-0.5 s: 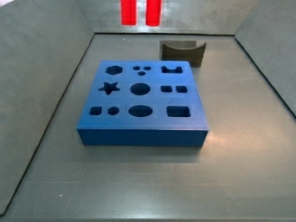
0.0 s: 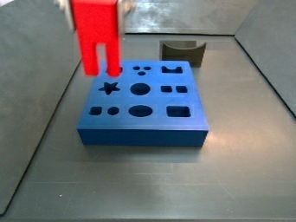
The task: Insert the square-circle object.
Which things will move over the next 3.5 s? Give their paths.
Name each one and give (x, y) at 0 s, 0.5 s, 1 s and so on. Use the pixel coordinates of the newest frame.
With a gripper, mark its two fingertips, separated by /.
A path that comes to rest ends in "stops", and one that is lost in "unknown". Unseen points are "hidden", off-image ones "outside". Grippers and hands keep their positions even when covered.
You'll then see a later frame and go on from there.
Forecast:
red two-pronged peg: (98, 32) (97, 56) (95, 79) (96, 90) (97, 97) (96, 104) (98, 107) (104, 110)
blue shape board: (143, 103) (143, 103) (143, 103) (142, 104) (140, 104) (138, 106) (140, 106) (147, 108)
robot gripper: (73, 31)/(122, 34) (75, 55)/(119, 58) (76, 79)/(116, 81) (78, 90)/(115, 92) (79, 97)/(116, 100) (79, 105)/(115, 107) (81, 107)/(117, 109) (87, 112)/(123, 112)

